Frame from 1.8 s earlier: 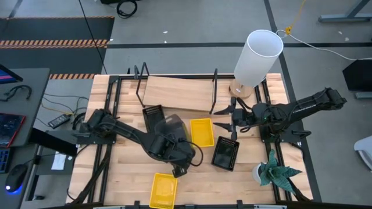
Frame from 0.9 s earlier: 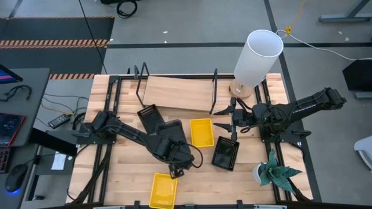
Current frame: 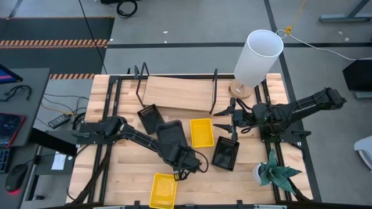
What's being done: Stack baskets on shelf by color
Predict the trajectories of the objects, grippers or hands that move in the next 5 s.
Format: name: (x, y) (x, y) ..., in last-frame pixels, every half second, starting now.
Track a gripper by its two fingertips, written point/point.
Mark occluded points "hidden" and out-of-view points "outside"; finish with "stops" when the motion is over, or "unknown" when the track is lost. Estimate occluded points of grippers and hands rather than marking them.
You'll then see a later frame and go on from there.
dark gray basket: (173, 136) (174, 136) (175, 136) (175, 129) (166, 111) (161, 92) (158, 79) (156, 83) (154, 85) stops
robot's left gripper: (179, 161)/(180, 165) (177, 163)/(177, 163) (176, 162)/(176, 162) (175, 153)/(175, 153) (168, 132)/(168, 133) (163, 112)/(163, 112) (161, 96)/(161, 97) (157, 99)/(157, 100) (153, 101)/(154, 105) (151, 100)/(152, 107) (161, 90)/(164, 99)

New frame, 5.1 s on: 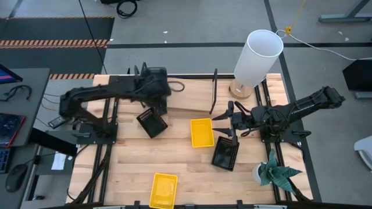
yellow basket: (163, 191) (163, 191) (163, 191) (163, 191) (165, 185) (168, 175) (177, 150) (177, 150) (178, 149) (182, 144) (188, 137)
robot's left gripper: (164, 92)/(167, 101) (169, 125)/(171, 132) (168, 149)/(168, 156) (165, 166)/(164, 173) (167, 171)/(166, 180) (173, 156)/(174, 163) (178, 127)/(180, 133) (177, 163)/(176, 169) (177, 159)/(177, 165) (177, 163)/(176, 163) (175, 153)/(175, 153)
robot's right gripper: (212, 129)/(211, 120) (204, 130)/(204, 121) (193, 131)/(194, 123) (192, 136)/(192, 127) (194, 140)/(194, 131) (193, 140)/(194, 131) (192, 141)/(192, 132) (192, 142)/(192, 133) (191, 142)/(192, 133) (191, 142)/(192, 133) (195, 135)/(197, 126)

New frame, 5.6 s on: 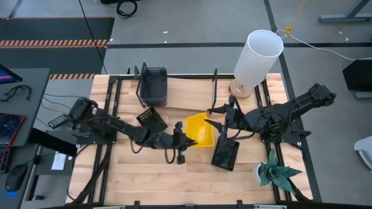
yellow basket: (202, 132) (202, 132) (199, 133) (196, 133) (196, 133) (196, 133) (196, 133) (196, 133) (195, 133) (193, 134) (192, 134)
robot's left gripper: (197, 142)/(197, 142) (200, 139)/(200, 139) (196, 142)/(196, 143) (196, 141)/(196, 146) (197, 142)/(198, 149) (203, 146)/(203, 154) (200, 146)/(199, 153) (200, 145)/(200, 151) (195, 145)/(195, 151) (193, 147)/(193, 148) (192, 147)/(192, 148)

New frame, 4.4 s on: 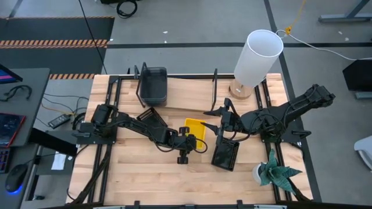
yellow basket: (194, 134) (192, 133) (190, 131) (187, 122) (184, 114) (182, 105) (183, 99) (183, 96) (181, 92) stops
yellow basket: (194, 134) (192, 134) (190, 132) (187, 123) (184, 114) (182, 106) (183, 99) (183, 96) (181, 92) stops
robot's left gripper: (193, 147)/(193, 149) (192, 147)/(192, 148) (189, 147)/(189, 148) (187, 148)/(187, 149) (184, 135)/(184, 136) (183, 120)/(184, 121) (181, 111)/(181, 112) (184, 107)/(184, 108) (178, 102)/(179, 105) (177, 100)/(178, 105) (184, 101)/(186, 105)
robot's right gripper: (201, 122)/(203, 113) (201, 122)/(203, 113) (201, 123)/(203, 114) (201, 125)/(203, 115) (201, 124)/(203, 115) (201, 125)/(203, 116) (202, 129)/(204, 119) stops

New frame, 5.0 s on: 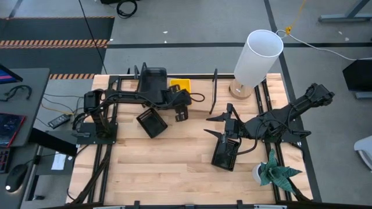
robot's left gripper: (184, 101)/(186, 105) (199, 91)/(200, 95) (193, 93)/(195, 97) (194, 93)/(195, 97) (183, 89)/(185, 93) (179, 100)/(181, 104) (176, 98)/(178, 101) (185, 108)/(185, 113) (180, 107)/(181, 111) (176, 119)/(176, 124) (162, 125)/(163, 131)

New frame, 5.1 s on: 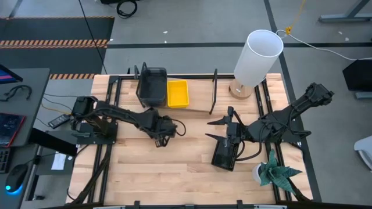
black mesh basket: (152, 122) (152, 124) (168, 139) (208, 151) (221, 151) (220, 150) (213, 149) (213, 148) (206, 140) (198, 129) (197, 103)
black mesh basket: (226, 153) (226, 153) (226, 153) (226, 153) (225, 153) (220, 152) (213, 150) (213, 149) (206, 140) (198, 129) (197, 103)
robot's left gripper: (161, 125)/(163, 131) (158, 130)/(160, 135) (168, 152)/(168, 152) (203, 167)/(203, 167) (223, 165)/(223, 166) (215, 162)/(215, 163) (215, 161)/(213, 168) (212, 161)/(211, 166) (201, 153)/(201, 153) (192, 143)/(192, 144) (193, 118)/(193, 118)
robot's right gripper: (205, 134)/(206, 124) (205, 133)/(206, 123) (205, 133)/(206, 123) (218, 132)/(220, 122) (227, 129)/(231, 120) (227, 131)/(231, 121) stops

